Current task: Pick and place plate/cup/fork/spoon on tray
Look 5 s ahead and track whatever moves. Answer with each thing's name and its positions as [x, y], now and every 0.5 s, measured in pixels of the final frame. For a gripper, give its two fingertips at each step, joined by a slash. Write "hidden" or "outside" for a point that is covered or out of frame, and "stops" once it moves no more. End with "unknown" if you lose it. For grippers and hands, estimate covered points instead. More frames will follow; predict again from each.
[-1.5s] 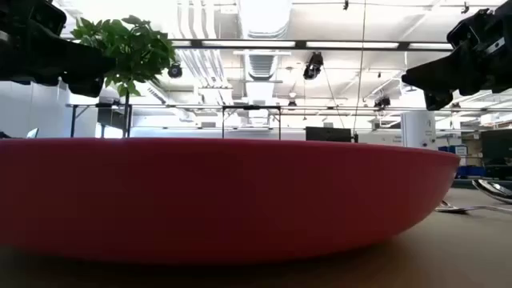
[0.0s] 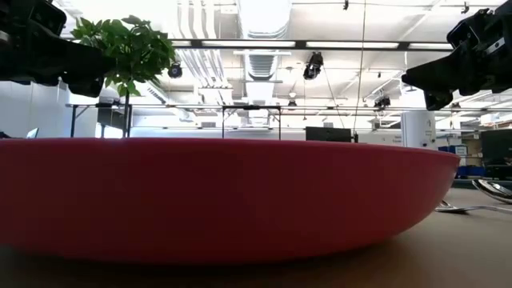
robot's left gripper: [112, 66]/[99, 59] [112, 66]/[99, 59] [112, 66]/[99, 59] [112, 66]/[99, 59] [122, 37]/[113, 28] outside outside outside outside outside outside
robot's right gripper: [402, 119]/[398, 121] [402, 119]/[398, 122] [402, 119]/[398, 121] [396, 88]/[394, 92] [404, 53]/[402, 58] [405, 52]/[402, 57] [408, 46]/[405, 51] [406, 28]/[401, 39] [399, 49]/[400, 61] [364, 63]/[368, 75] [316, 95]/[323, 109]

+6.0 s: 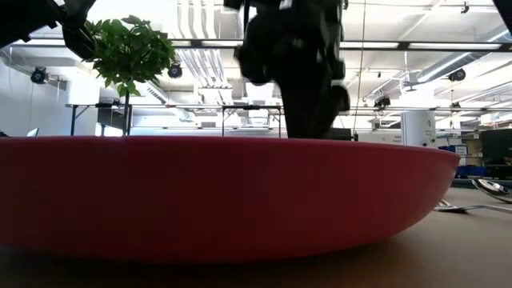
red plate: [214, 198] [219, 199] [223, 200] [233, 168] [243, 129] [263, 114] [275, 142] [284, 162] [287, 172] [288, 174] [289, 168]
robot's right gripper: [279, 181]/[290, 189] [273, 206]/[284, 211] [272, 227]/[277, 229] [258, 207]/[258, 207] [272, 112]/[272, 112] [297, 117]/[297, 117] [309, 150]/[309, 150] [320, 182]/[320, 182] [322, 204]/[322, 204] [322, 209]/[323, 209] [318, 207]/[324, 209]

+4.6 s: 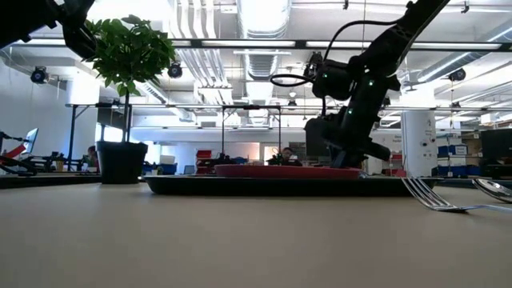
red plate: [288, 174] [289, 167] [281, 170] [273, 173] stops
robot's left gripper: outside outside outside [127, 49]/[125, 39] [100, 40]/[93, 25] [32, 54]/[18, 37] outside outside outside outside [73, 54]/[72, 54]
robot's right gripper: [322, 208]/[322, 208] [317, 206]/[325, 209] [299, 184]/[308, 187] [270, 96]/[276, 102] [259, 24]/[263, 35] outside/[260, 12] [268, 6]/[269, 19] stops

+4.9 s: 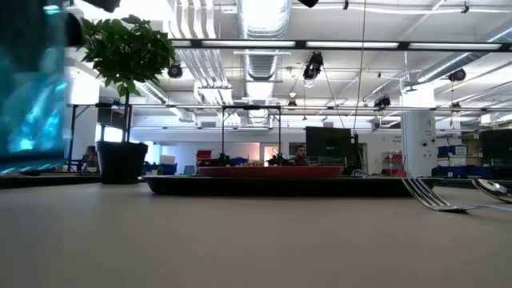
translucent blue cup: [26, 86] [136, 74] [194, 98] [205, 132] [203, 141] [202, 145] stops
robot's left gripper: [32, 63]/[32, 63] [164, 53]/[164, 53] [187, 97]/[187, 97] [201, 116]/[201, 116] [199, 129]/[199, 129] [199, 135]/[199, 135] [197, 131]/[197, 131] [206, 117]/[207, 117] [208, 91]/[209, 91] [199, 19]/[200, 18] outside
robot's right gripper: [270, 7]/[271, 20] [270, 6]/[271, 20] [273, 1]/[274, 15] outside/[275, 13] outside/[275, 14] outside/[275, 14] outside/[275, 14] outside/[275, 14] outside/[276, 14] [300, 24]/[301, 37] [368, 26]/[374, 40]

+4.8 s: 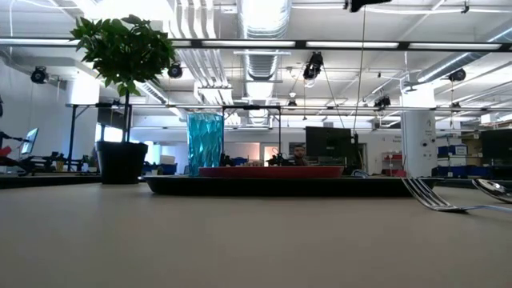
robot's right gripper: [343, 31]/[346, 45] [396, 3]/[406, 19] [510, 52]/outside outside outside outside [506, 235]/outside outside outside outside outside

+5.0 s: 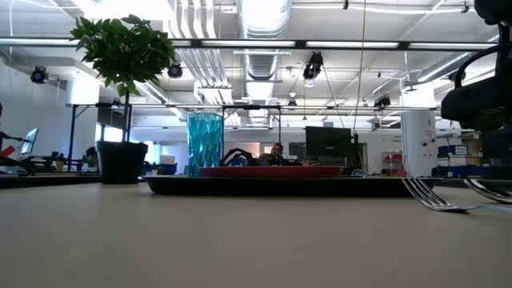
metal spoon: [491, 191] [433, 122] [380, 92] [354, 130] [348, 161] [355, 171] [358, 181] [358, 181] [358, 182] [358, 182] hidden
robot's right gripper: outside [451, 161]/[451, 161] [364, 122]/[365, 123] [340, 160]/[340, 160] [333, 187]/[333, 187] [341, 199]/[341, 199] [342, 215]/[342, 215] [340, 210]/[340, 210] [340, 210]/[340, 210] [339, 210]/[342, 210] [329, 164]/[332, 165]

